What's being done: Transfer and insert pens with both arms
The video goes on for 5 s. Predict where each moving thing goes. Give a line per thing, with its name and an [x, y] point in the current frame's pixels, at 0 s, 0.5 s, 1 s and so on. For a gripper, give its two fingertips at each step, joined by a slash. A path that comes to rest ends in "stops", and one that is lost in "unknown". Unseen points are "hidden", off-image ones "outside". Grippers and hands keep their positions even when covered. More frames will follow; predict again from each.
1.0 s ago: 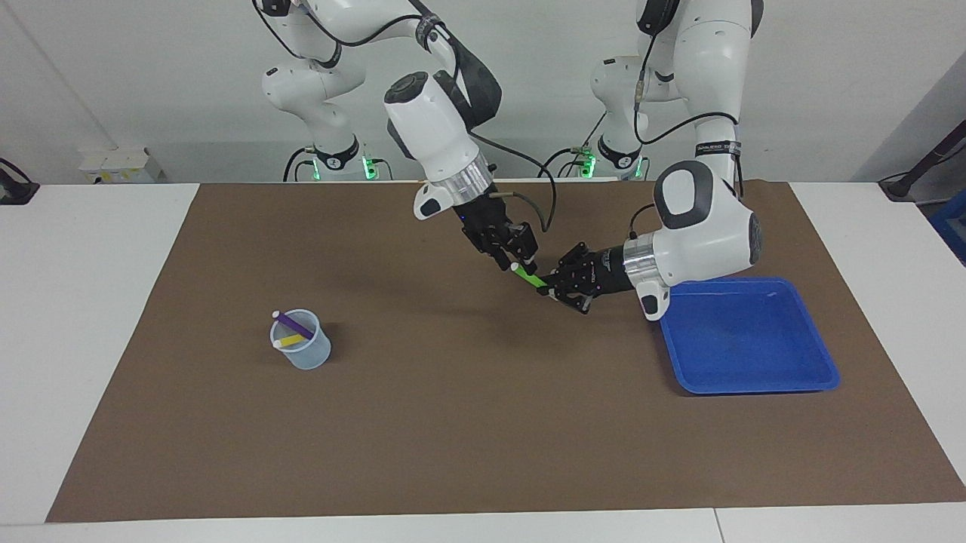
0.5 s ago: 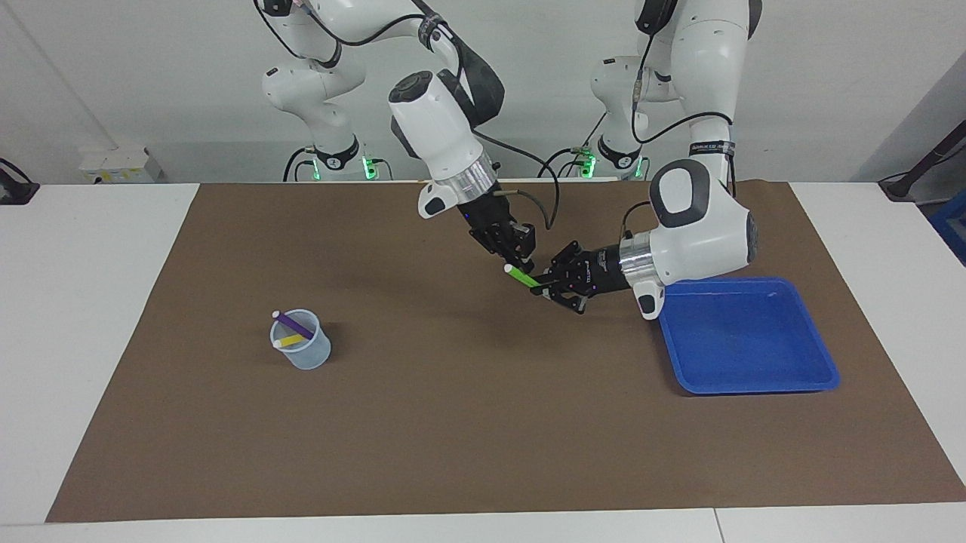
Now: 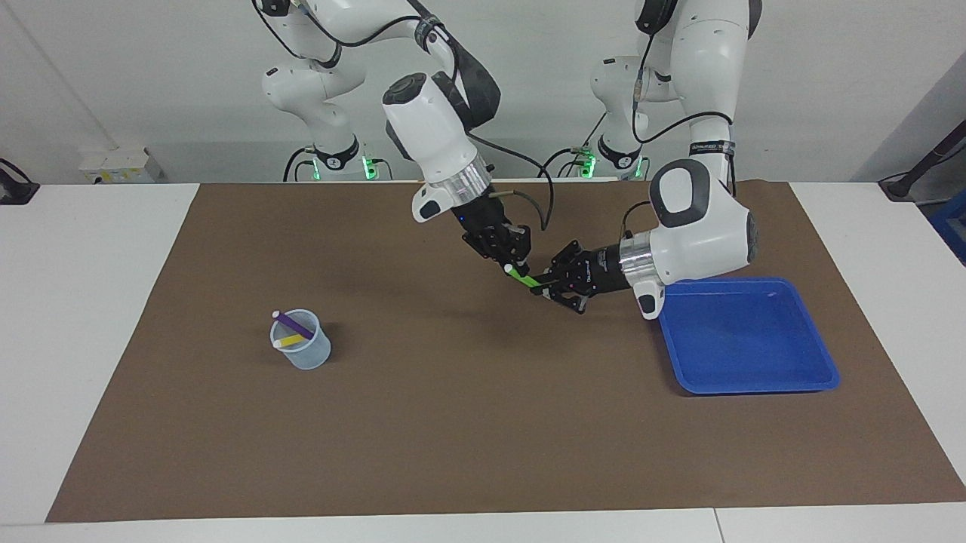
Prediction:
green pen: [525, 279] [525, 280] [519, 286] [460, 301] [346, 318] [288, 326] [287, 322] [292, 318] [297, 322] [294, 338] [293, 344]
robot's left gripper: [533, 293]/[534, 285] [533, 292]/[533, 284] [536, 302]/[536, 272] [556, 300]/[558, 260] [572, 297]/[581, 262] [610, 296]/[635, 274] [641, 288]/[683, 287] [678, 280]/[728, 281] [718, 259]/[769, 258] [718, 256]/[770, 255] [711, 227]/[766, 227]
robot's right gripper: [512, 273]/[525, 274] [515, 275]/[522, 275] [504, 281]/[512, 282] [429, 298]/[437, 296] [345, 310]/[355, 307] [273, 321]/[283, 318] [275, 314]/[286, 311] [279, 310]/[290, 307] [285, 310]/[295, 307] [270, 311]/[308, 302] [262, 310]/[315, 297]

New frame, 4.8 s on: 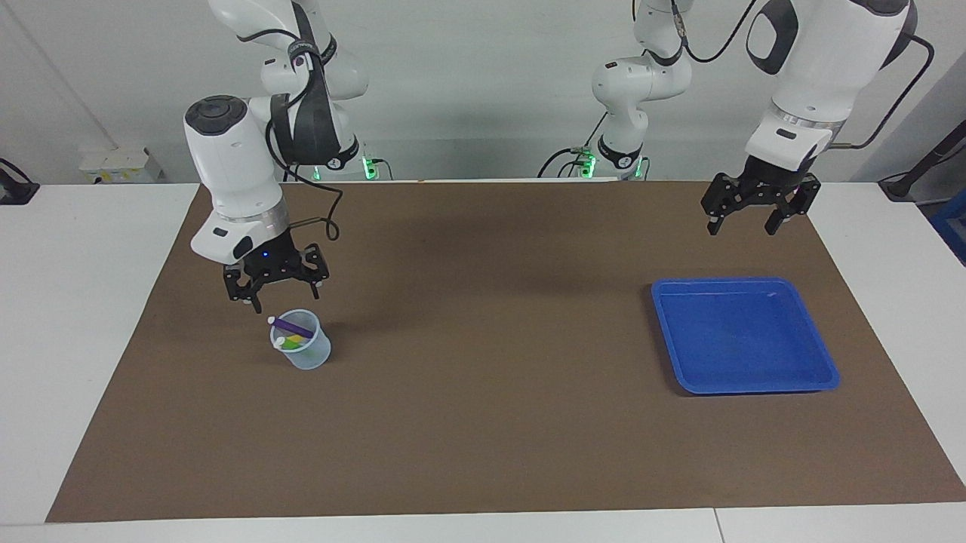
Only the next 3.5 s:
robot's left gripper: [715, 232]/[768, 232] [708, 225]/[763, 227] [702, 220]/[756, 223] [701, 212]/[752, 214] [697, 198]/[750, 201] stops
robot's right gripper: [261, 310]/[314, 297] [284, 306]/[336, 293] [328, 292]/[379, 284] [281, 256]/[334, 253] [221, 223]/[278, 224] stops

